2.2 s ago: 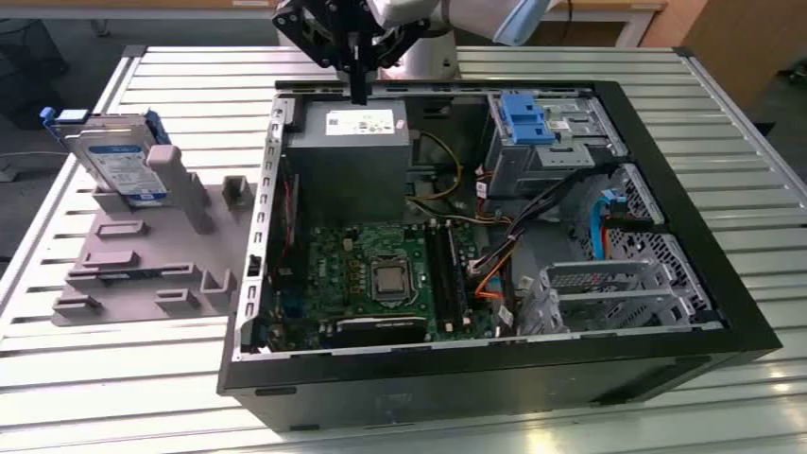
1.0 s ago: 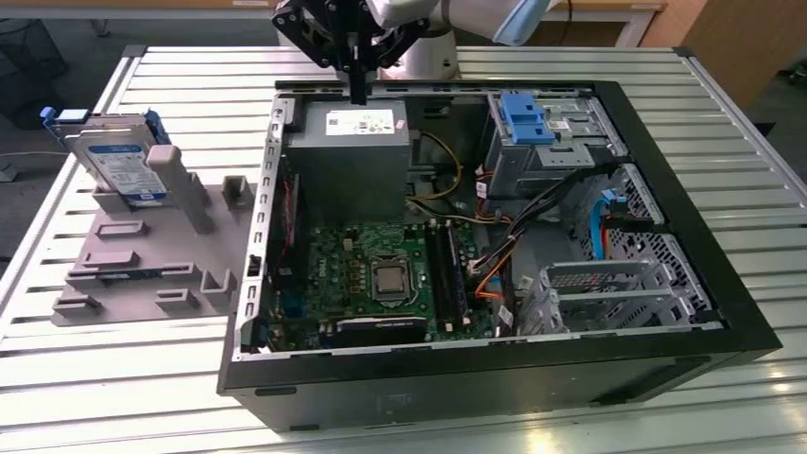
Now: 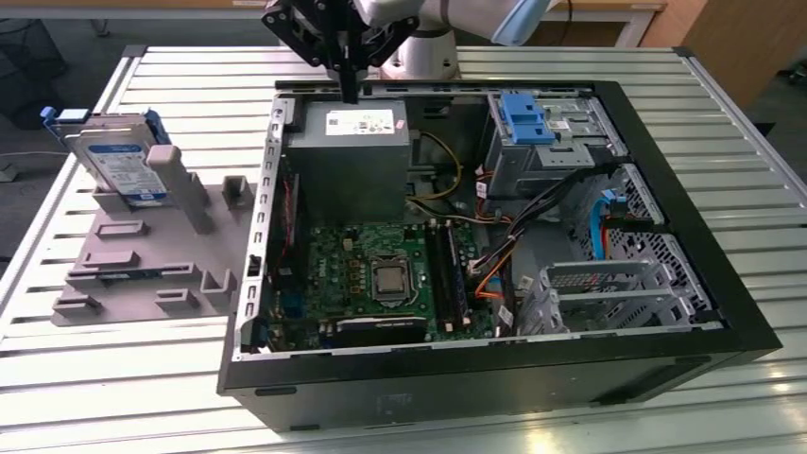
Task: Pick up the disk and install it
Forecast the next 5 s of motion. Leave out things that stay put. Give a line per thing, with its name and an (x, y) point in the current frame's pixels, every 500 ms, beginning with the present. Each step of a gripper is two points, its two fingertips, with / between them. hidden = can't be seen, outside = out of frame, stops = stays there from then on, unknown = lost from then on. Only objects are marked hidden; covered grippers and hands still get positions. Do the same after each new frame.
gripper: (355, 100)/(354, 100) (353, 100)/(353, 100) (353, 100)/(352, 100) (350, 100)/(350, 100) (348, 100)/(348, 100) (345, 100)/(345, 100) (342, 100)/(341, 100) (338, 100)/(338, 100) (336, 100)/(335, 100) stops

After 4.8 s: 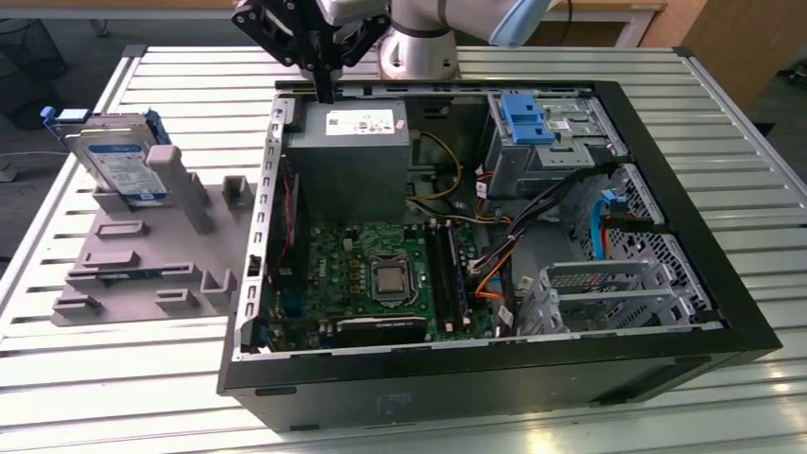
gripper: (333, 100)/(332, 100) (327, 100)/(327, 100) (323, 100)/(322, 100) (320, 100)/(320, 100) (317, 100)/(317, 100) (316, 100)/(315, 100) (314, 100)/(313, 100) (312, 100)/(311, 100) stops

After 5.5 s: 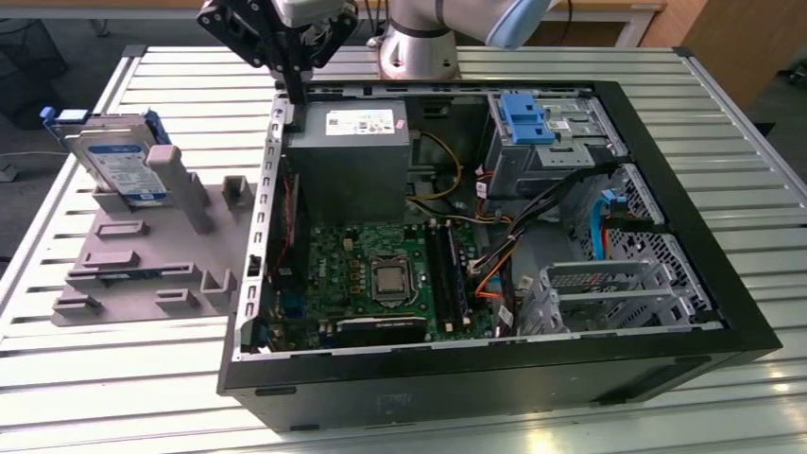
gripper: (305, 101)/(305, 101) (304, 102)/(303, 102) (303, 102)/(302, 102) (301, 102)/(300, 102) (297, 102)/(296, 102) (292, 101)/(291, 101) (287, 100)/(287, 100) (285, 100)/(284, 100) stops

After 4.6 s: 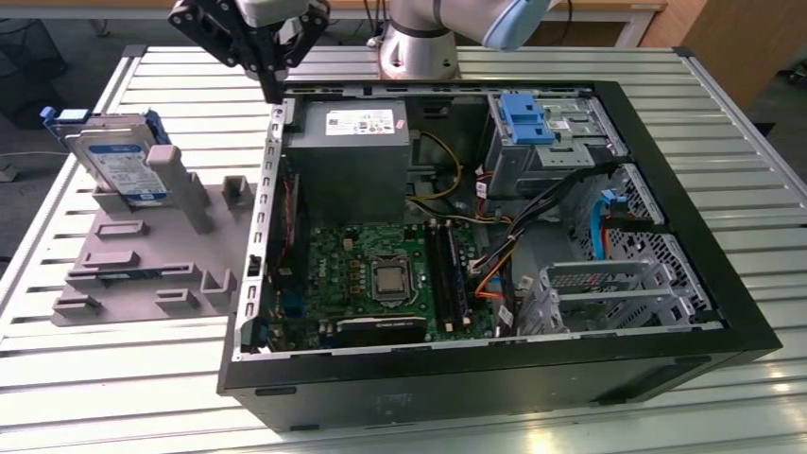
gripper: (282, 101)/(282, 101) (280, 101)/(279, 101) (277, 101)/(277, 101) (274, 102)/(274, 102) (270, 102)/(270, 102) (268, 101)/(267, 101) (264, 101)/(264, 101) (264, 101)/(263, 101) (261, 101)/(260, 101) (257, 101)/(257, 101) (254, 101)/(253, 101)

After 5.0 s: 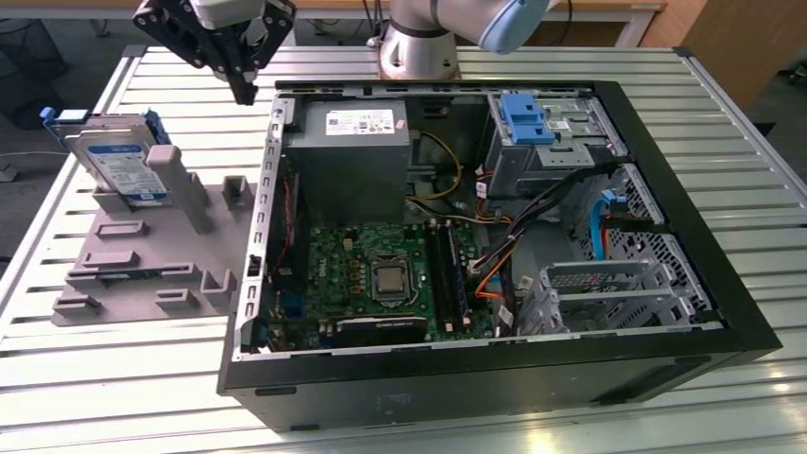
gripper: (254, 101)/(253, 101) (252, 101)/(252, 101) (251, 102)/(251, 102) (249, 102)/(248, 102) (245, 102)/(244, 102) (238, 102)/(237, 102) (228, 100)/(228, 100) stops

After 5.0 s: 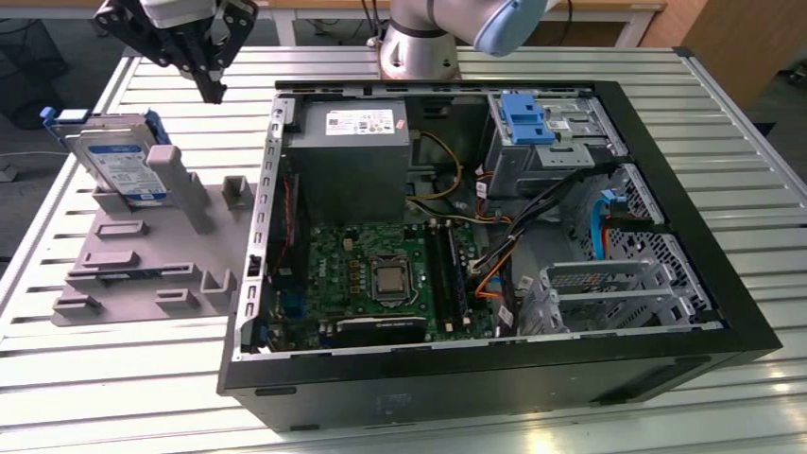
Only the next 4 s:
gripper: (222, 100)/(221, 100) (220, 100)/(219, 100) (215, 99)/(214, 99) (205, 96)/(205, 96) (197, 95)/(196, 95) (189, 95)/(189, 95) (184, 94)/(183, 94) stops

